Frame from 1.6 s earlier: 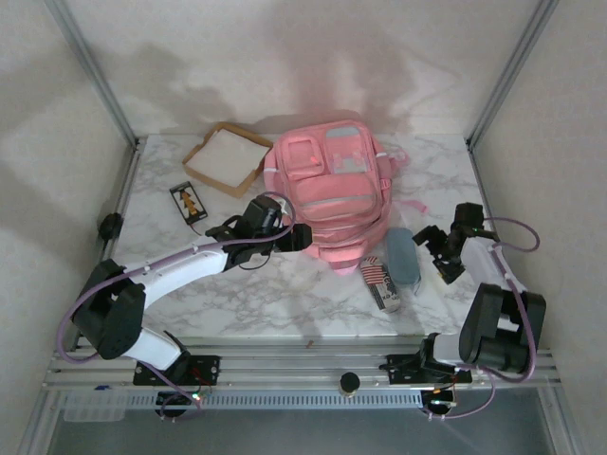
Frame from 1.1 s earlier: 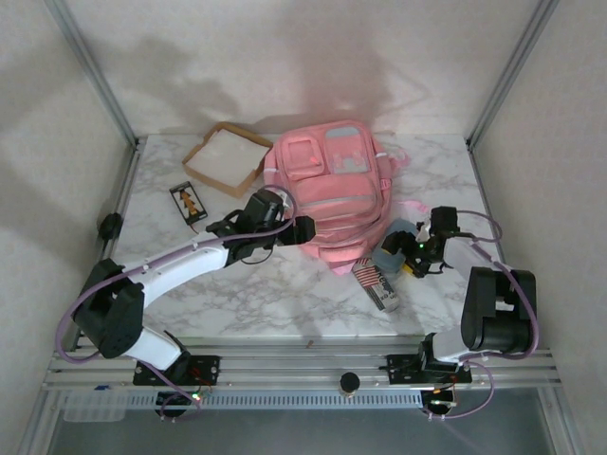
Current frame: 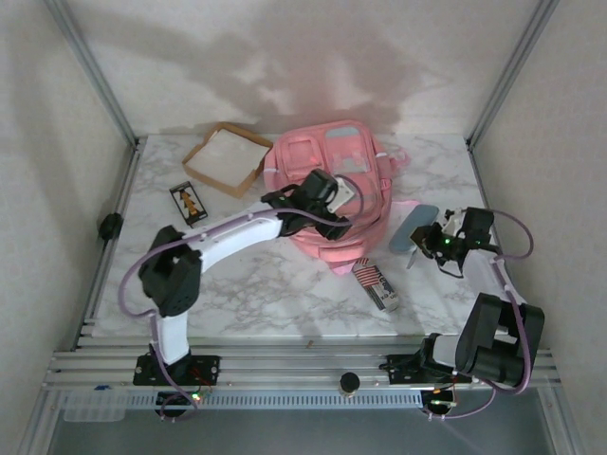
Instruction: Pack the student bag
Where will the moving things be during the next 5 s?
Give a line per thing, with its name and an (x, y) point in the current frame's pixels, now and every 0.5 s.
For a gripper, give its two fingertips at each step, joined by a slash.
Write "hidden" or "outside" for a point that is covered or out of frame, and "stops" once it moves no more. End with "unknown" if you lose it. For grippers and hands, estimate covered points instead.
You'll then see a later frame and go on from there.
pink backpack: (329, 191) (329, 191) (329, 191) (329, 189) (330, 185) (332, 184) (337, 187) stops
blue pencil case: (414, 228) (413, 225) (412, 222) (412, 220) (403, 214) (377, 209) hidden hidden hidden hidden hidden
robot's left gripper: (326, 204)/(345, 224) (335, 207)/(348, 233) (335, 204)/(346, 226) (339, 213)/(341, 217) (346, 193)/(346, 193) (351, 173)/(352, 174) (362, 177)/(363, 177) (360, 171)/(361, 171) (361, 190)/(376, 193) (282, 179)/(296, 174) (276, 193)/(288, 186)
robot's right gripper: (410, 237)/(412, 239) (409, 231)/(411, 233) (409, 230)/(411, 232) (409, 228)/(410, 231) (407, 224)/(408, 226) (365, 207)/(365, 209) (330, 177)/(333, 184) (345, 184)/(357, 201) (385, 194)/(399, 206) (308, 235)/(321, 239) (311, 228)/(321, 232)

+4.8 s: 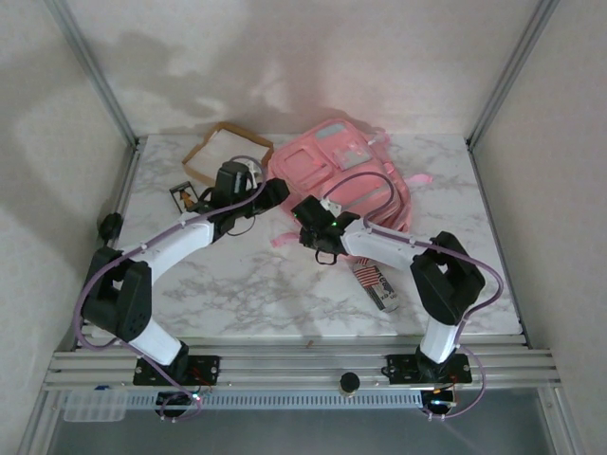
pink backpack: (340, 187) (340, 187) (340, 187) (338, 185) (334, 181) (329, 180) (328, 180) (327, 180) (327, 180) (328, 180) (333, 178)
robot's left gripper: (275, 196)/(287, 189) (276, 194)/(288, 187) (279, 204)/(288, 193) (308, 204)/(312, 199) (303, 196)/(303, 196) (283, 199)/(292, 190) (297, 209)/(304, 199) (297, 212)/(304, 202) (300, 213)/(307, 203) (307, 217)/(309, 212) (272, 221)/(276, 214)
robot's right gripper: (309, 235)/(320, 239) (315, 229)/(321, 231) (320, 228)/(321, 228) (321, 230)/(322, 230) (355, 235)/(356, 235) (350, 234)/(351, 234) (322, 233)/(334, 235) (321, 229)/(333, 232) (324, 230)/(326, 230) (334, 228)/(335, 229) (370, 221)/(371, 221)

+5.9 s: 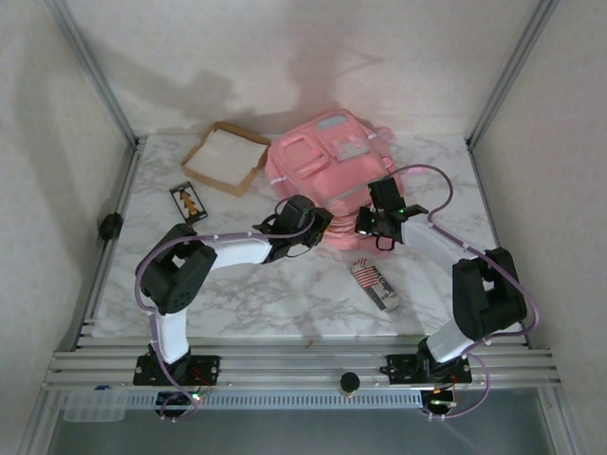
pink backpack: (335, 177) (335, 177) (329, 185) (320, 193) (318, 193) (318, 193) (316, 191) (315, 189) (313, 187) (310, 187) (307, 187)
robot's left gripper: (328, 224)/(332, 218) (332, 225)/(333, 221) (316, 220)/(316, 220) (275, 209)/(275, 208) (275, 229)/(283, 214) (304, 229)/(306, 219) (304, 220)/(304, 219) (286, 213)/(286, 213) (280, 207)/(280, 206) (260, 208)/(261, 208) (261, 206)/(261, 206)
robot's right gripper: (363, 224)/(364, 224) (363, 224)/(363, 224) (364, 225)/(365, 225) (364, 222)/(365, 222) (353, 227)/(353, 227) (353, 228)/(353, 228) (362, 224)/(362, 224) (356, 213)/(357, 213) (355, 206)/(356, 206) (376, 189)/(387, 192) (335, 215)/(344, 214)

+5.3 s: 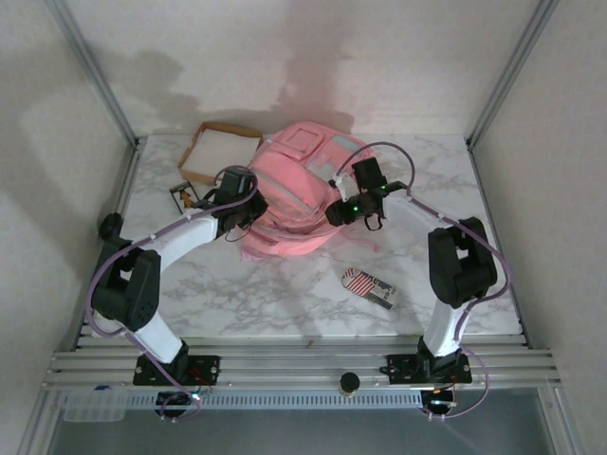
pink backpack: (305, 188) (305, 188) (305, 188) (305, 187) (305, 187) (303, 187) (302, 187) (301, 187) (299, 188) (296, 191) (292, 197)
robot's left gripper: (261, 205)/(261, 204) (261, 205)/(261, 205) (261, 205)/(261, 205) (265, 204)/(266, 203) (261, 207)/(268, 200) (273, 214)/(280, 208) (277, 214)/(284, 208) (295, 220)/(302, 214) (300, 229)/(309, 221) (310, 224)/(318, 214) (306, 226)/(314, 218)
robot's right gripper: (329, 217)/(339, 213) (335, 217)/(338, 214) (337, 214)/(337, 213) (356, 193)/(357, 193) (341, 191)/(349, 192) (325, 189)/(335, 194) (326, 185)/(330, 187) (325, 192)/(331, 194) (324, 195)/(325, 195) (318, 193)/(319, 194) (306, 199)/(306, 199)

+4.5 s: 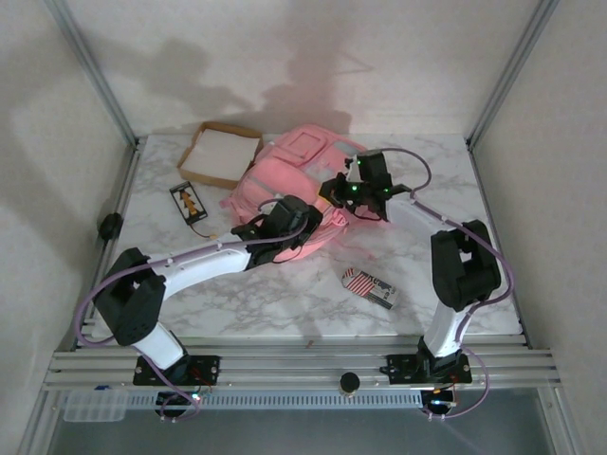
pink backpack: (296, 191) (292, 197) (292, 197) (292, 197) (293, 197) (303, 196) (316, 194) (320, 193) stops
robot's left gripper: (310, 225)/(318, 215) (307, 224)/(315, 216) (303, 224)/(309, 217) (302, 221)/(305, 218) (295, 227)/(296, 226) (288, 230)/(289, 229) (286, 223)/(287, 223) (303, 219)/(304, 219) (304, 223)/(305, 223) (304, 216)/(315, 217) (307, 217)/(318, 218)
robot's right gripper: (317, 194)/(318, 194) (306, 199)/(306, 199) (305, 198)/(306, 198) (306, 199)/(306, 199) (309, 198)/(310, 199) (325, 197)/(325, 198) (352, 179)/(355, 182) (332, 214)/(342, 224) (329, 207)/(339, 217) (333, 206)/(335, 208) (333, 204)/(333, 205)

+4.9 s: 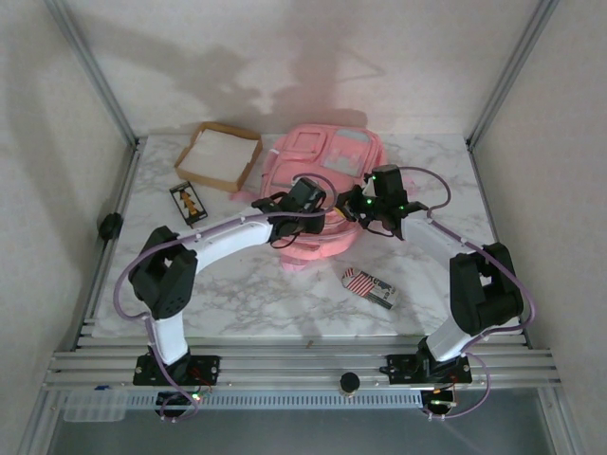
flag-patterned glasses case: (371, 288) (371, 288) (371, 288) (371, 288) (371, 288) (371, 288) (362, 294) (359, 295) (358, 295) (358, 295) (376, 268)
robot's left gripper: (305, 217)/(319, 219) (313, 216)/(314, 216) (282, 206)/(283, 206) (303, 205)/(303, 205) (290, 199)/(291, 199) (275, 222)/(294, 221) (316, 282)/(332, 276) (307, 262)/(324, 257) (293, 213)/(313, 212) (287, 192)/(309, 200) (308, 186)/(327, 206)
robot's right gripper: (333, 205)/(334, 205) (334, 205)/(334, 205) (348, 200)/(349, 201) (386, 178)/(386, 179) (386, 186)/(387, 187) (380, 231)/(401, 247) (352, 268)/(376, 284) (345, 293)/(376, 300) (345, 306)/(371, 308) (350, 306)/(370, 307) (364, 278)/(383, 284)

